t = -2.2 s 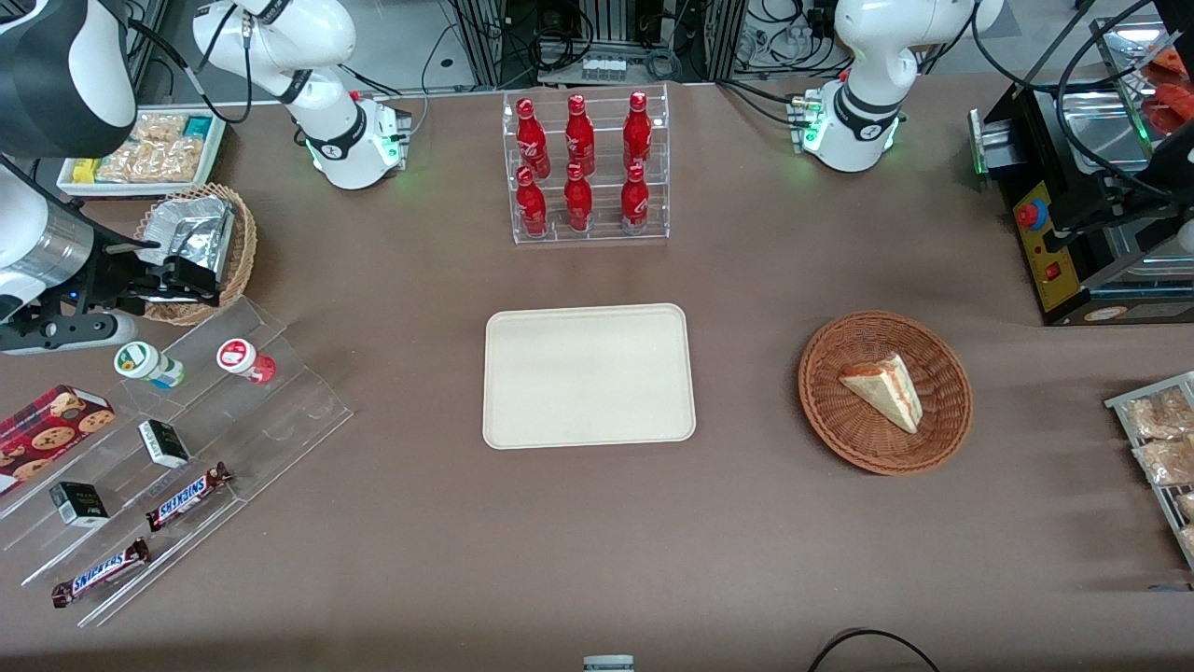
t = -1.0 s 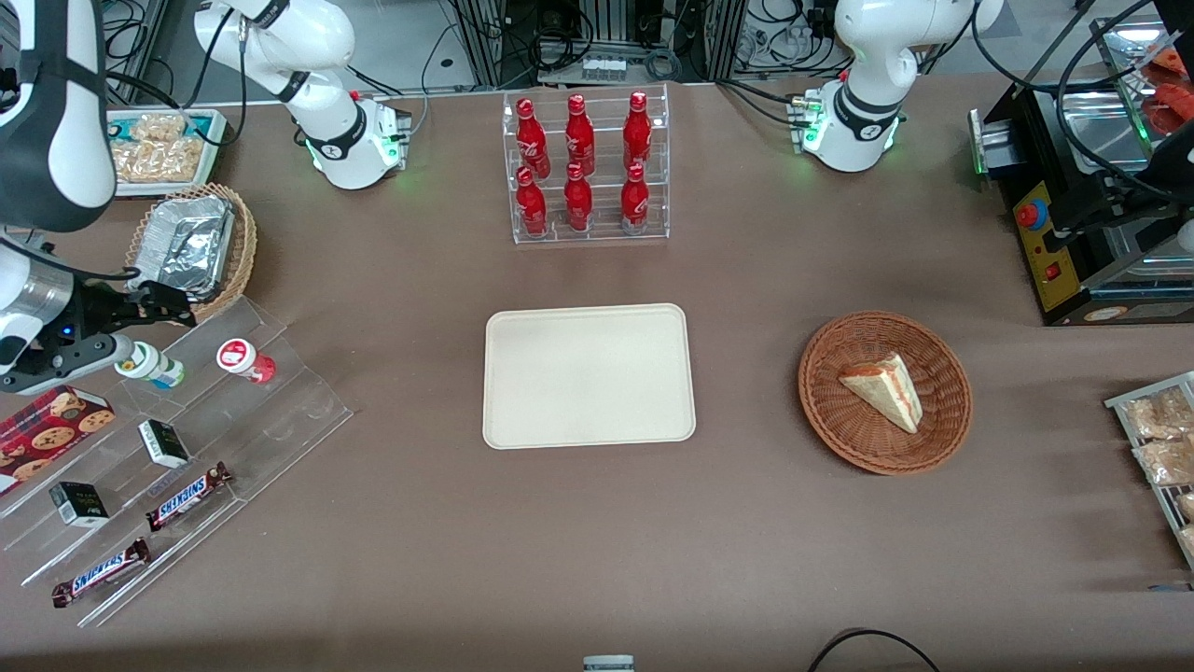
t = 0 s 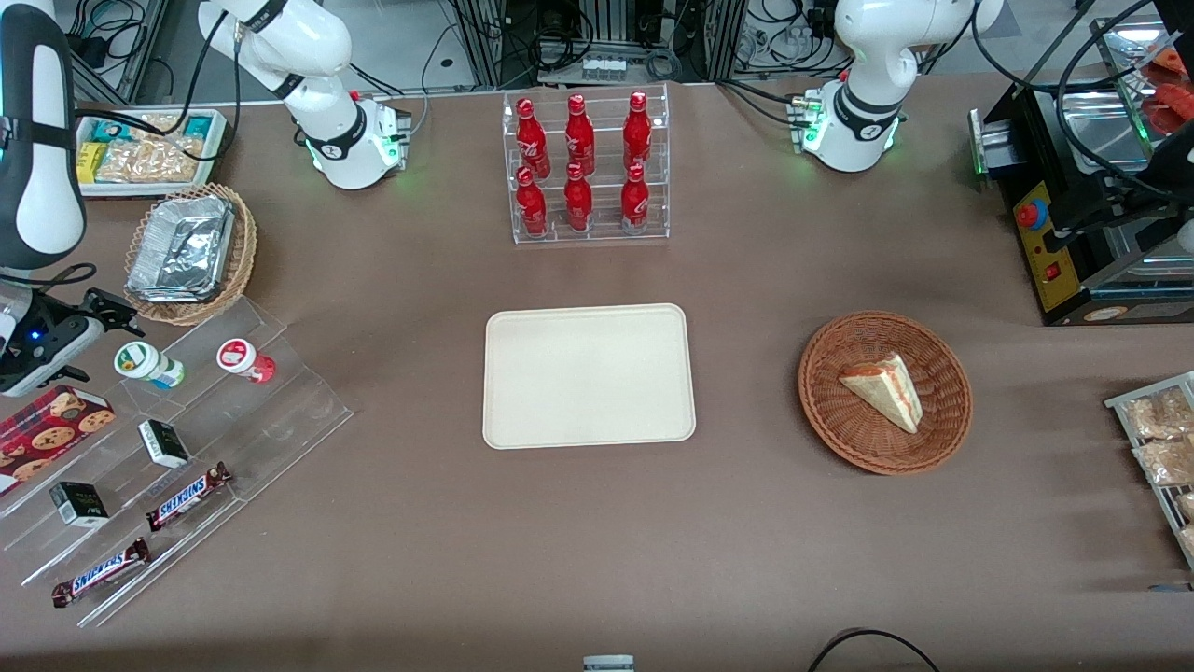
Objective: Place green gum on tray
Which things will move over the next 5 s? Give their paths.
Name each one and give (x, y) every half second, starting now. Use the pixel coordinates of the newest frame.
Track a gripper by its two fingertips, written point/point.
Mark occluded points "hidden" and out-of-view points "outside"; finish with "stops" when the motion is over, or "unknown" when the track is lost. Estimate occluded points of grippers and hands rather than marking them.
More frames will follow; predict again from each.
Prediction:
green and white gum bottle: (147, 364) (147, 364) (147, 364) (144, 366) (134, 362) (153, 353) (233, 345) (340, 332) (397, 321) hidden hidden
gripper: (87, 376)/(138, 335) (105, 377)/(155, 338) (124, 377)/(161, 348) (128, 376)/(158, 353) (113, 378)/(145, 352) (114, 360)/(148, 333) (216, 352)/(251, 329) (315, 332)/(352, 317) (422, 311)/(459, 304) (515, 325)/(550, 323) (562, 347)/(594, 346)

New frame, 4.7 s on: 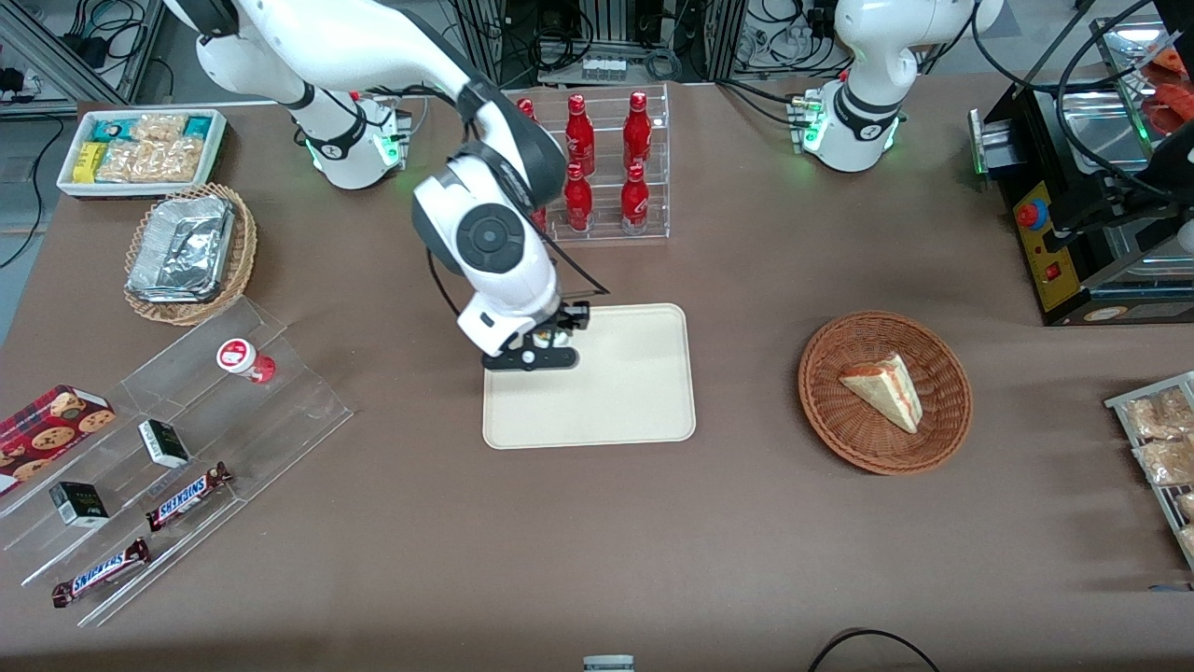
gripper: (536, 333)/(569, 332) (564, 355)/(596, 354) (568, 369)/(599, 368) (572, 372)/(603, 371) (563, 376)/(608, 374) (563, 377)/(612, 374) (545, 363)/(598, 357) (474, 333)/(532, 322) (398, 330)/(461, 318) (292, 342)/(356, 329) (206, 332)/(269, 323)

